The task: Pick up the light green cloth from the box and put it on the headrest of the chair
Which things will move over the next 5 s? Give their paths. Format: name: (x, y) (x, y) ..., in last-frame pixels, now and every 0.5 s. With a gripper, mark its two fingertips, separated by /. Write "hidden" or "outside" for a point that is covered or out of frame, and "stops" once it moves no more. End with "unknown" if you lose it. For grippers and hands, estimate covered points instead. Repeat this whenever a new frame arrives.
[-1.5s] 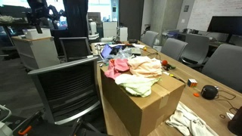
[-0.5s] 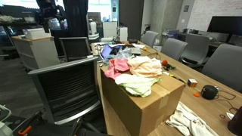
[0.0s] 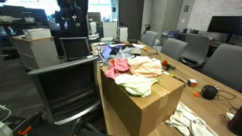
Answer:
gripper: (77, 32)/(64, 33) (82, 45)/(72, 41) (85, 57)/(79, 51) (89, 67)/(86, 60) (93, 72)/(91, 64) (100, 65)/(97, 57) (109, 62)/(106, 55) (117, 73)/(114, 65) (119, 83)/(116, 73) (117, 91)/(116, 81) (116, 95)/(117, 84)

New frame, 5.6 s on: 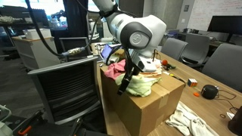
light green cloth: (137, 85) (137, 85) (137, 86) (138, 85) (134, 82) (126, 76) (117, 70) (107, 64) (85, 60) (74, 60) (56, 50)
gripper: (120, 95)/(124, 85) (122, 93)/(126, 86) (123, 92)/(125, 89) (123, 86)/(123, 86) (118, 74)/(119, 74) (109, 57)/(109, 57) (98, 45)/(98, 44) (90, 34)/(90, 33) (77, 18)/(77, 17) (64, 4)/(64, 4) outside

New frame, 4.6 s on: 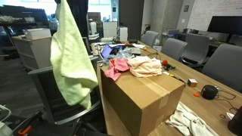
light green cloth: (72, 60) (53, 47) (40, 37) (30, 30) (20, 23) (30, 23) (41, 24) (48, 25) (43, 29) (45, 29) (46, 29)
gripper: (62, 2)/(62, 2) outside outside outside outside outside outside outside outside outside outside

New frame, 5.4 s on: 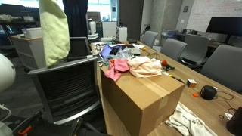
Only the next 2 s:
light green cloth: (55, 30) (68, 62) stops

